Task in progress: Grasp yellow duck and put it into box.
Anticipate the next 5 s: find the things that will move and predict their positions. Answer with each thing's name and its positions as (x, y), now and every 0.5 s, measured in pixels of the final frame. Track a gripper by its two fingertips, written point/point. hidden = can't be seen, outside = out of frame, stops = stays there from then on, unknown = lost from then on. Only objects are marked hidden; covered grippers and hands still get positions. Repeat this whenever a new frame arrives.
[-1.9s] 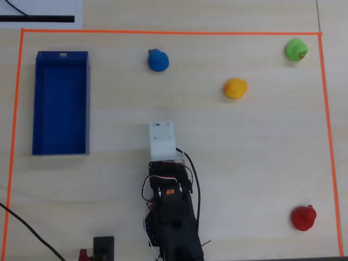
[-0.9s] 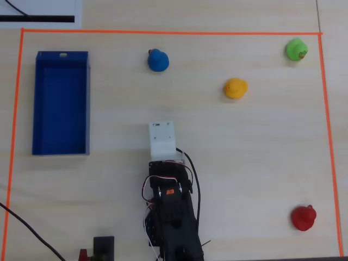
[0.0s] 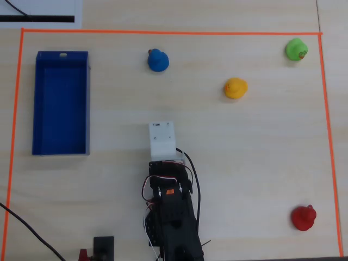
black robot gripper: (162, 159)/(167, 158) (162, 159)/(167, 158) (166, 155)/(171, 155) (170, 151)/(175, 151) (184, 127)/(191, 128) (203, 99)/(224, 105) (212, 89)/(242, 97) (226, 66)/(252, 81) (232, 77)/(253, 95) (219, 85)/(240, 97) (214, 90)/(234, 101)

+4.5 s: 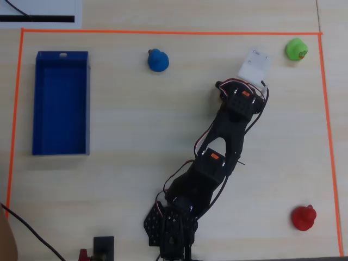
yellow rubber duck: hidden hidden hidden (165, 143) hidden hidden hidden hidden (64, 126) stops
black robot gripper: (219, 85)/(240, 97) (214, 90)/(234, 101) (209, 96)/(228, 104) (156, 142)/(175, 144) (82, 148)/(100, 141) (51, 130)/(69, 122) (54, 118)/(73, 112) (57, 106)/(77, 101) (98, 106)/(114, 104) (160, 134)/(166, 133) (163, 158)/(169, 158)

